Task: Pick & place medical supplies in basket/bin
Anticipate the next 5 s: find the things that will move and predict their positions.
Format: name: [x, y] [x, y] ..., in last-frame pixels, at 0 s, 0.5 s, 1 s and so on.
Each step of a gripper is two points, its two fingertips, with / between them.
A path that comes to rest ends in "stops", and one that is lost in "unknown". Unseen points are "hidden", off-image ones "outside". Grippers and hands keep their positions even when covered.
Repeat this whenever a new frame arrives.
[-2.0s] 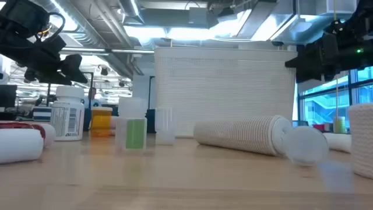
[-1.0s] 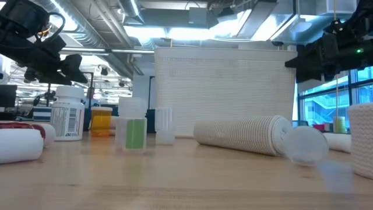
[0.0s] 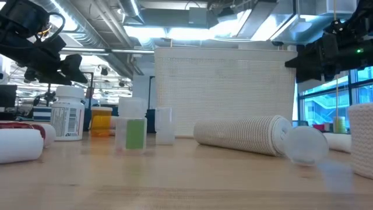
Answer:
long ribbed bandage roll: [243, 135] [243, 135] [243, 135] [243, 135] [243, 135] [243, 135] [240, 134] [237, 118] [231, 53] hidden hidden
robot's right gripper: [285, 63]/[290, 71] [284, 51]/[288, 71] [293, 1]/[289, 27] outside [224, 0]/[245, 21] [226, 96]/[253, 99] [213, 133]/[241, 132] [224, 134]/[234, 133] [205, 13]/[212, 22] [215, 16]/[220, 20] [211, 77]/[218, 79]

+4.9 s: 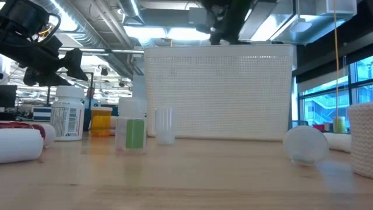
white perforated basket: [219, 92] [219, 92] [223, 93] [226, 93] stops
robot's left gripper: [73, 86]/[88, 81] [73, 86]/[88, 81] [73, 87]/[88, 80] [73, 87]/[88, 80] [73, 87]/[88, 80] [73, 87]/[88, 80] [72, 87]/[88, 80] [73, 88]/[88, 79] [101, 63]/[109, 51] [112, 83]/[116, 79] [107, 101]/[102, 98]
robot's right gripper: [212, 66]/[219, 69] [218, 107]/[224, 108] [231, 118]/[237, 117] [226, 118]/[238, 118] [224, 110]/[241, 110] [206, 52]/[221, 58] outside outside outside outside outside

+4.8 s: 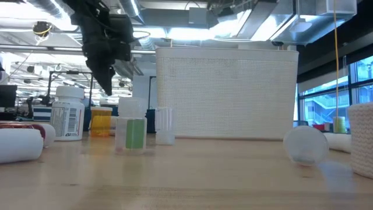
small white gauze roll: [109, 125] [109, 125] [112, 125] [115, 117] [118, 97] [119, 85] hidden hidden hidden hidden hidden
robot's left gripper: [110, 96]/[107, 92] [107, 107]/[98, 106] [105, 124]/[97, 124] [104, 129]/[99, 129] [100, 115]/[99, 116] [123, 56]/[124, 55] outside outside outside outside outside
robot's right gripper: outside outside outside outside outside outside outside outside outside outside [226, 64]/[232, 67]

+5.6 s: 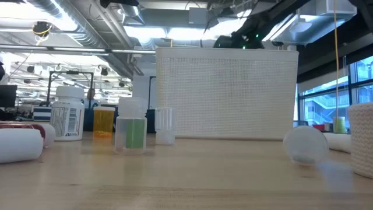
robot's left gripper: [138, 6]/outside [137, 8]/outside [135, 10]/[137, 1] [135, 10]/[137, 1] [136, 9]/[137, 0] [136, 7]/outside [132, 3]/outside outside stops
robot's right gripper: [229, 108]/[236, 109] [227, 115]/[235, 116] [220, 114]/[236, 117] [214, 98]/[231, 100] [201, 54]/[216, 59] outside/[199, 7] outside outside/[328, 12] outside/[360, 68] outside outside

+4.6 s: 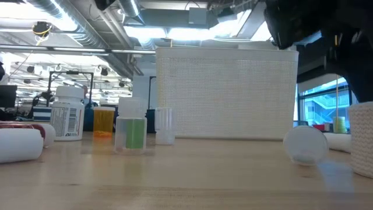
thick beige bandage roll: [367, 141] [369, 141] [346, 85] [274, 48] [202, 10] hidden hidden hidden hidden hidden hidden
robot's right gripper: outside outside outside/[370, 79] outside [201, 12]/[206, 16] [213, 73]/[217, 74] [210, 110]/[214, 109] [209, 117]/[214, 116] [205, 117]/[216, 116] [204, 102]/[216, 103] [202, 80]/[215, 82]

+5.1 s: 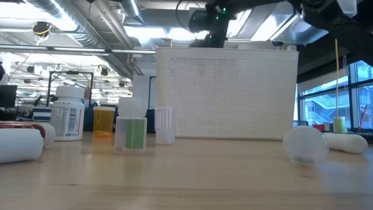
robot's left gripper: [122, 2]/outside [121, 1]/outside outside outside [127, 2]/outside [115, 25]/[112, 10] [111, 35]/[111, 23] [111, 25]/[110, 6] outside outside outside
robot's right gripper: [201, 75]/[214, 77] [191, 42]/[203, 48] [177, 1]/[190, 18] outside outside outside outside outside outside outside outside

